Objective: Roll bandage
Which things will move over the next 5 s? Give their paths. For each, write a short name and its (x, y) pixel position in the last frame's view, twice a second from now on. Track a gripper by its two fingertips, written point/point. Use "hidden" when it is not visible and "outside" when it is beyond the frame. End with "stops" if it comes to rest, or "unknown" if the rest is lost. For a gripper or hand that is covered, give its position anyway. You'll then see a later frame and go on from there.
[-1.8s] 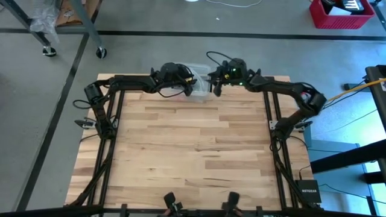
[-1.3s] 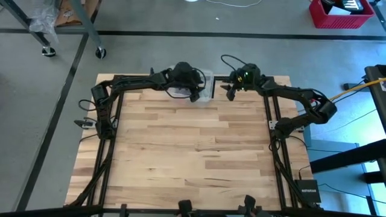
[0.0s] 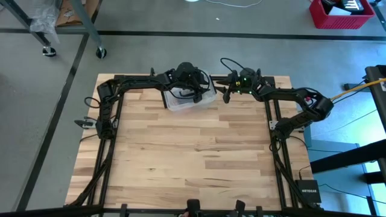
clear plastic box with black handle: (189, 92) (188, 92) (188, 92) (185, 92) (186, 92) (192, 96) (197, 110) (196, 118) (197, 122) (200, 126) (201, 128)
robot's left gripper: (208, 88)/(209, 93) (208, 88)/(209, 94) (209, 88)/(210, 93) (199, 81)/(200, 86) (174, 69)/(177, 74) (173, 89)/(175, 94) (182, 105)/(184, 111) (184, 95)/(185, 101) (176, 109)/(177, 115) (174, 121)/(174, 127) (196, 117)/(195, 123)
robot's right gripper: (214, 88)/(215, 83) (210, 90)/(212, 85) (211, 89)/(213, 84) (219, 84)/(221, 79) (209, 106)/(209, 100) (216, 89)/(219, 84) (224, 89)/(228, 84) (228, 110)/(232, 104) (224, 110)/(228, 106) (227, 120)/(231, 116) (213, 164)/(215, 158)

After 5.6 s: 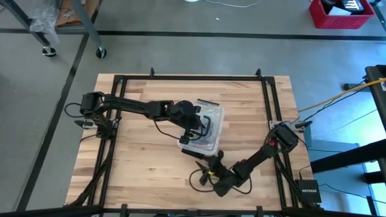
clear plastic box with black handle: (201, 128) (203, 128) (204, 130) (204, 132) (205, 134) (205, 134) (204, 134) (198, 136) (197, 136) (195, 133) (192, 131)
robot's left gripper: (204, 129)/(202, 135) (205, 132)/(203, 138) (205, 134)/(202, 140) (207, 141)/(204, 147) (206, 145)/(203, 150) (207, 145)/(204, 150) (207, 142)/(204, 147) (195, 137)/(192, 143) (177, 132)/(174, 138) (175, 127)/(173, 133) (174, 110)/(174, 116)
robot's right gripper: (196, 161)/(199, 156) (197, 160)/(202, 155) (198, 160)/(202, 155) (199, 160)/(203, 155) (199, 159)/(202, 155) (202, 154)/(202, 154) (200, 160)/(201, 159) (200, 176)/(202, 169) (213, 135)/(215, 127) (214, 107)/(217, 101) (220, 120)/(222, 114)

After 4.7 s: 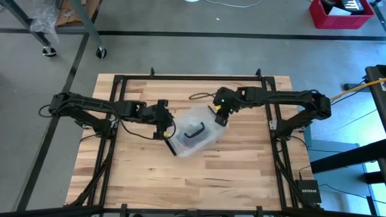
clear plastic box with black handle: (194, 131) (191, 130) (191, 130) (191, 130) (191, 129) (192, 128) (191, 127) (195, 119) (209, 118) (218, 116) (215, 117)
robot's left gripper: (174, 118)/(173, 124) (171, 107)/(172, 113) (149, 119)/(151, 124) (159, 133)/(161, 138) (160, 130)/(162, 136) (162, 128)/(163, 134) (163, 128)/(164, 134) (166, 125)/(168, 130) (172, 123)/(174, 129) (167, 123)/(168, 129) (175, 126)/(177, 132)
robot's right gripper: (215, 114)/(218, 108) (227, 117)/(229, 111) (191, 119)/(190, 112) (186, 124)/(185, 118) (186, 124)/(185, 117) (180, 129)/(179, 122) (171, 134)/(170, 127) (168, 139)/(166, 132) (170, 138)/(169, 132) (174, 130)/(173, 122) (213, 122)/(212, 115)

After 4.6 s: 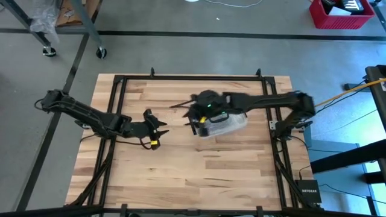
clear plastic box with black handle: (218, 116) (214, 117) (205, 117) (205, 117) (206, 115) (204, 115) (204, 115) (207, 116) stops
robot's left gripper: (167, 124)/(168, 130) (177, 127)/(179, 132) (178, 127)/(180, 133) (178, 122)/(180, 128) (178, 121)/(180, 126) (171, 122)/(173, 128) (178, 124)/(180, 129) (183, 119)/(185, 125) (184, 119)/(187, 124) (182, 118)/(184, 124) (181, 116)/(182, 122)
robot's right gripper: (181, 126)/(180, 118) (213, 122)/(212, 115) (198, 121)/(197, 115) (197, 120)/(196, 113) (193, 122)/(192, 116) (189, 124)/(188, 118) stops

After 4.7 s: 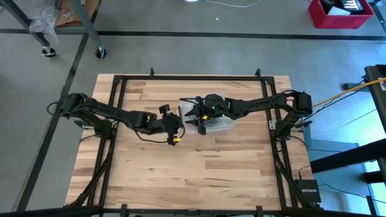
clear plastic box with black handle: (207, 115) (208, 115) (209, 116) (209, 116) (208, 115) (204, 92) (203, 81) stops
robot's left gripper: (180, 117)/(182, 123) (181, 116)/(182, 122) (180, 116)/(182, 122) (177, 114)/(179, 121) (196, 118)/(197, 124) (187, 92)/(188, 97) (185, 83)/(188, 88) (183, 95)/(184, 99) (164, 117)/(164, 117) (155, 118)/(155, 118) (149, 116)/(149, 116)
robot's right gripper: (187, 126)/(187, 119) (186, 125)/(186, 119) (186, 125)/(186, 119) (200, 121)/(200, 114) (216, 122)/(217, 116) (208, 102)/(210, 97) (210, 85)/(212, 80) (214, 93)/(215, 88) (227, 110)/(228, 109) (236, 117)/(236, 116) (238, 118)/(238, 118)

